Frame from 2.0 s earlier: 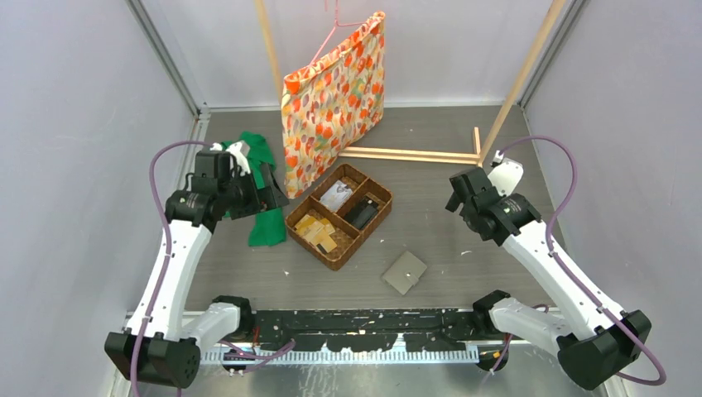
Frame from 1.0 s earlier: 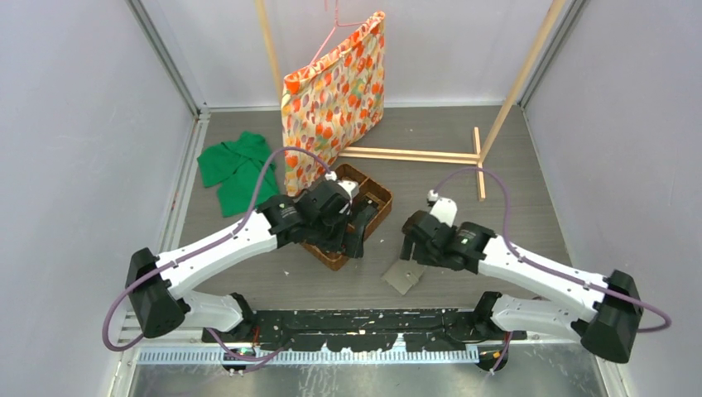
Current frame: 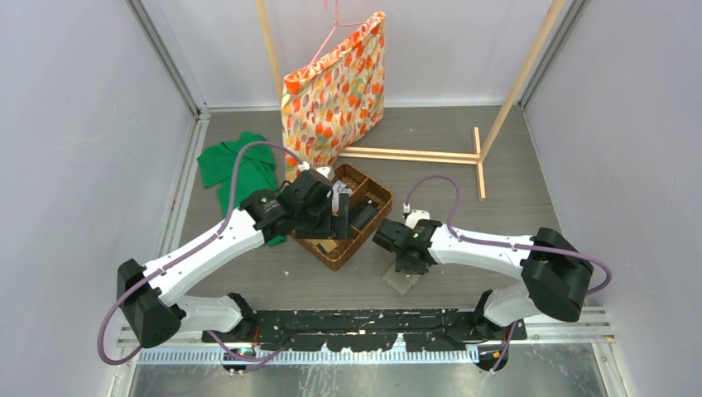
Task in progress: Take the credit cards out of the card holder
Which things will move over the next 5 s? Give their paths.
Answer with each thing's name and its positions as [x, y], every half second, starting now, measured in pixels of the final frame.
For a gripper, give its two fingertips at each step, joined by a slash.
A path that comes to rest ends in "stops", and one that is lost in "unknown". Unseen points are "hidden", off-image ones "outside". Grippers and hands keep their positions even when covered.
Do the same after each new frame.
grey card holder: [404, 273] [403, 273] [403, 273] [404, 273] [412, 273] [420, 276] stops
robot's left gripper: [321, 235]/[352, 235] [324, 235]/[354, 235] [327, 238]/[357, 239] [328, 240]/[358, 241] [358, 250]/[386, 256] [373, 249]/[399, 257] [367, 241]/[394, 250] [370, 239]/[398, 249] [345, 215]/[375, 223] [329, 217]/[359, 226] [358, 240]/[383, 247]
robot's right gripper: [404, 268]/[412, 269] [401, 265]/[413, 267] [406, 269]/[412, 271] [415, 270]/[415, 270] [438, 270]/[438, 270] [440, 260]/[440, 260] [434, 249]/[434, 249] [451, 260]/[465, 266] [423, 232]/[439, 238] [401, 263]/[416, 267] [422, 269]/[436, 276]

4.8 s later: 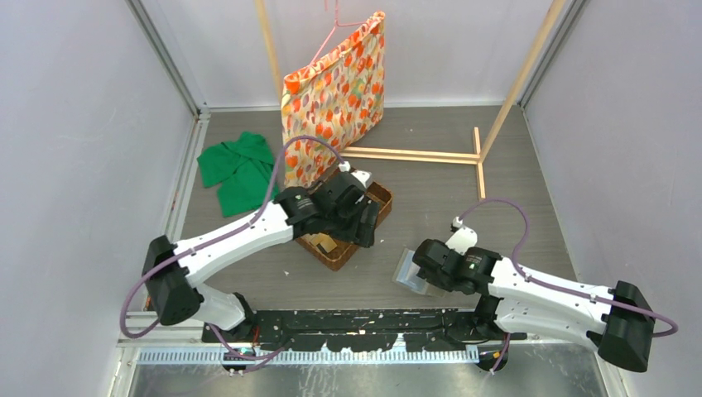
grey card holder: [420, 274] [419, 274] [420, 275] [435, 278] [439, 279] [439, 279] [432, 276] [429, 275] [419, 272] stops
robot's left gripper: [346, 234]/[373, 242] [363, 244]/[388, 250] [359, 246]/[384, 252] [366, 253]/[390, 259] [389, 265]/[408, 267] [391, 268]/[409, 269] [380, 255]/[399, 257] [368, 246]/[388, 249] [380, 261]/[400, 264] [380, 269]/[402, 269] [383, 268]/[403, 267]
robot's right gripper: [421, 270]/[434, 276] [411, 257]/[426, 263] [406, 265]/[420, 268] [433, 273]/[433, 273] [443, 273]/[453, 277] [442, 271]/[450, 276] [425, 263]/[433, 269] [421, 259]/[434, 267] [420, 261]/[431, 272] [417, 260]/[424, 272] [416, 261]/[424, 272]

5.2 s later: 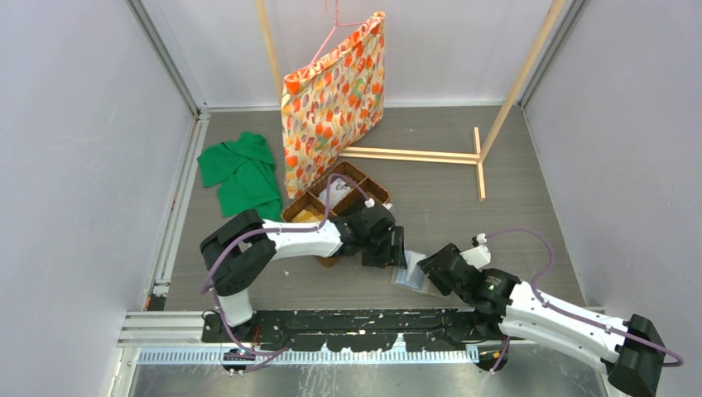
grey card holder: [420, 274] [429, 277] [428, 278] [426, 276] [430, 279] [433, 279] [435, 280] [435, 279] [417, 273] stops
robot's left gripper: [385, 266]/[405, 266] [376, 261]/[397, 265] [357, 258]/[378, 262] [347, 255]/[368, 258] [366, 258]/[386, 261] [383, 262]/[403, 266] [396, 273]/[411, 275] [398, 271]/[413, 272] [381, 267]/[399, 270] [362, 267]/[380, 271] [333, 258]/[354, 260]
robot's right gripper: [420, 264]/[430, 275] [422, 262]/[437, 271] [409, 260]/[432, 266] [406, 268]/[428, 271] [415, 268]/[427, 272] [438, 274]/[452, 280] [452, 277]/[452, 277] [443, 275]/[443, 275] [417, 269]/[417, 269] [407, 256]/[416, 259] [384, 275]/[411, 272]

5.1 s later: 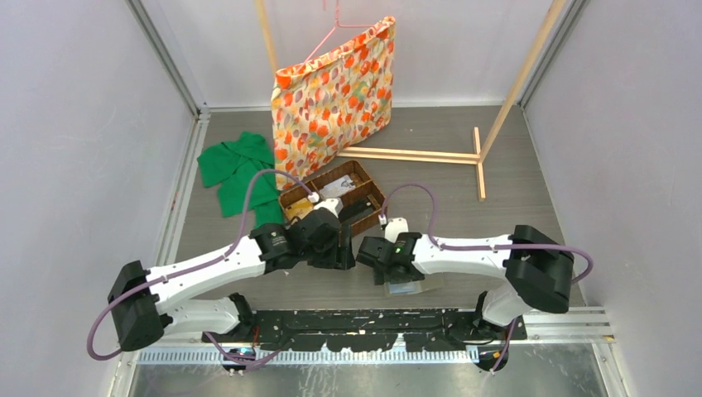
grey card holder: [412, 274] [417, 276] [413, 277] [396, 274] stops
robot's left gripper: [333, 260]/[353, 262] [344, 268]/[362, 270] [359, 259]/[377, 262] [359, 258]/[377, 262] [367, 265]/[385, 268] [372, 269]/[381, 271] [374, 276]/[375, 276] [375, 275]/[378, 276] [382, 263]/[390, 265] [401, 270]/[408, 271] [390, 269]/[399, 270]
robot's right gripper: [385, 276]/[411, 273] [394, 273]/[409, 274] [408, 270]/[417, 275] [392, 267]/[396, 270] [398, 271]/[404, 274] [407, 271]/[414, 275] [418, 267]/[422, 269] [412, 270]/[417, 273] stops

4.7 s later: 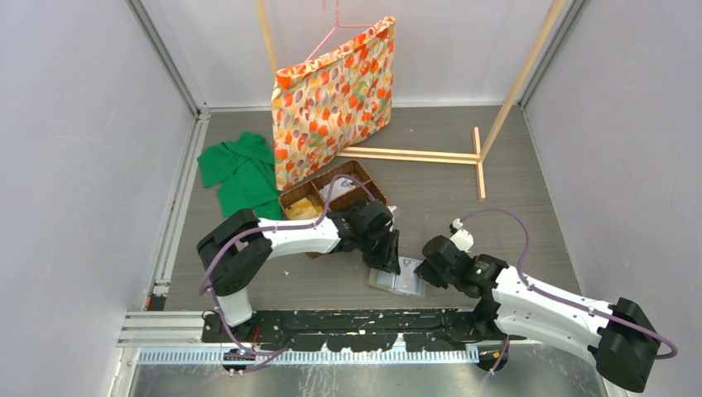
robot's left gripper: [392, 271]/[399, 271] [390, 272]/[398, 272] [391, 274]/[396, 274] [393, 274]/[394, 274] [409, 275]/[410, 275] [405, 275]/[407, 275] [396, 274]/[401, 275] [390, 267]/[401, 270] [393, 266]/[401, 269] [397, 271]/[404, 274] [399, 271]/[402, 272]
robot's right gripper: [416, 270]/[418, 272] [412, 270]/[413, 271] [413, 271]/[413, 271] [415, 272]/[416, 272] [432, 275]/[433, 276] [425, 270]/[427, 271] [426, 270]/[427, 271] [427, 270]/[428, 271] [422, 268]/[423, 269] [420, 273]/[422, 273] [416, 271]/[417, 272]

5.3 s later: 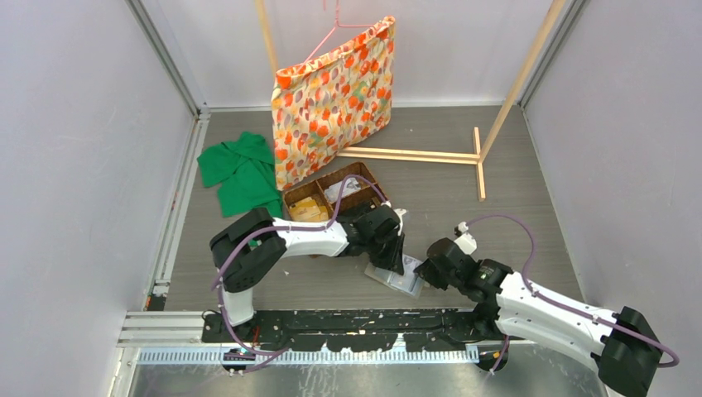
robot's left gripper: [401, 272]/[403, 272] [403, 272]/[404, 272] [399, 271]/[400, 272] [391, 266]/[396, 267] [387, 266]/[393, 267] [389, 268]/[394, 269] [390, 269]/[394, 269] [391, 269]/[392, 270] [387, 269]/[388, 269] [389, 270]/[390, 270] [403, 269]/[403, 270]
robot's right gripper: [416, 270]/[417, 271] [426, 275]/[427, 276] [424, 272]/[425, 273] [415, 268]/[418, 270] [411, 268]/[414, 269] [414, 270]/[417, 272] [410, 269]/[412, 271] [410, 269]/[413, 271] [413, 271]/[416, 273] [429, 278]/[431, 279] [434, 271]/[441, 276]

